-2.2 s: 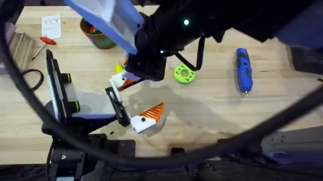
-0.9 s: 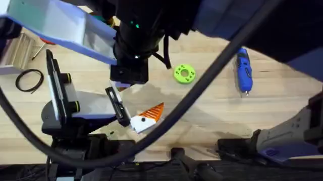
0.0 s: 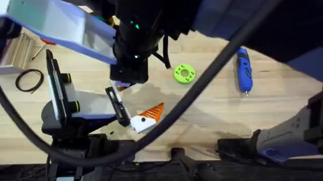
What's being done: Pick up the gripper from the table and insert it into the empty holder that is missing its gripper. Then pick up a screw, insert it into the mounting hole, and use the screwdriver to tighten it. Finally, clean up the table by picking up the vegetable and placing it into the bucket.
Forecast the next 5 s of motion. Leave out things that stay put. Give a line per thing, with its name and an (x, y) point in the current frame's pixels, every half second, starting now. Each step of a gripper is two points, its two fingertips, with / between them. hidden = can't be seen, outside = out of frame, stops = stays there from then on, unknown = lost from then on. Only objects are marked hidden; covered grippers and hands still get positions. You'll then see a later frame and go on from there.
small black screw: hidden hidden hidden hidden hidden (124, 79) (124, 79) (124, 79) (129, 90) (130, 93) (130, 93)
left gripper: (149, 77)/(164, 102) (149, 77)/(164, 103) (149, 77)/(164, 103) (149, 77)/(164, 103) (149, 77)/(164, 104) (149, 77)/(164, 104) (149, 77)/(164, 104) (149, 77)/(164, 104) (155, 86)/(158, 93) (156, 88)/(156, 90) (156, 88)/(156, 90)
right gripper: (124, 78)/(126, 78) (123, 78)/(125, 78) (123, 79)/(125, 79) (124, 81)/(126, 73) (137, 80)/(139, 59) (168, 68)/(168, 48) (194, 64)/(204, 46) (190, 62)/(201, 45) (197, 57)/(212, 43) (223, 54)/(248, 51) (236, 56)/(263, 58)

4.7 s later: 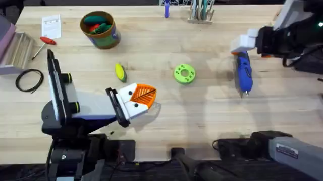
blue electric screwdriver: (244, 71) (244, 71) (244, 71) (245, 70) (245, 70) (244, 45) (208, 13) (166, 3) (148, 10) (133, 20) (118, 31)
right gripper: (234, 54)/(263, 57) (237, 56)/(263, 59) (233, 63)/(256, 64) (235, 64)/(254, 65) (238, 65)/(252, 65) (239, 36)/(251, 38) outside outside outside outside outside

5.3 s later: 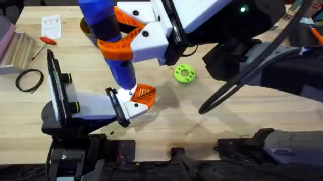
blue electric screwdriver: (109, 37) (108, 39) (107, 40) (107, 44) (108, 48) (108, 47) (107, 45) (107, 46) (107, 47) (107, 50) (103, 40)
right gripper: (98, 41)/(103, 19) (97, 43)/(103, 21) (97, 46)/(102, 23) (99, 53)/(103, 28) (101, 58)/(105, 32) (100, 58)/(105, 32) (99, 55)/(104, 29) (99, 55)/(103, 30) (99, 56)/(104, 31) (100, 60)/(104, 34) (95, 53)/(99, 25)

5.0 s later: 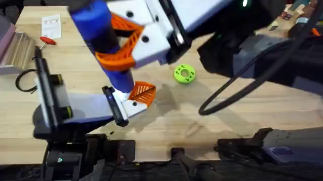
blue electric screwdriver: (103, 40) (68, 13) (91, 20) (145, 21) (216, 26) (226, 54) (230, 57) (230, 51) stops
small black screw: hidden (123, 77) (123, 77) (123, 77) (123, 77) (123, 77) (123, 77) (123, 77) (117, 77) (96, 76) hidden
left gripper: (155, 86)/(156, 87) (149, 77)/(164, 104) (149, 77)/(164, 103) (149, 77)/(164, 103) (149, 77)/(164, 103) (149, 77)/(164, 103) (149, 77)/(164, 103) (149, 77)/(163, 103) (143, 75)/(161, 99) (121, 72)/(147, 86) (99, 71)/(130, 72)
right gripper: (95, 53)/(99, 25) outside outside outside outside (213, 52)/(223, 44) (215, 59)/(222, 48) (214, 58)/(220, 40) (201, 45)/(211, 29) (195, 21)/(207, 7) (193, 18)/(206, 4)

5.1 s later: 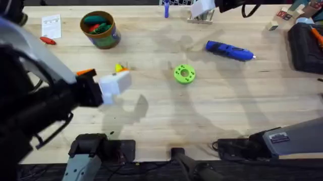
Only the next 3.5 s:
yellow toy corn: (121, 72) (121, 72) (121, 72) (121, 72) (109, 50) (94, 23) (86, 11) (90, 23)
left gripper: (94, 71)/(126, 69) (91, 75)/(120, 65) (103, 76)/(123, 69) (115, 77)/(125, 73) (105, 52)/(114, 50) (90, 21)/(99, 20) (81, 9)/(95, 8) (81, 24)/(108, 20)

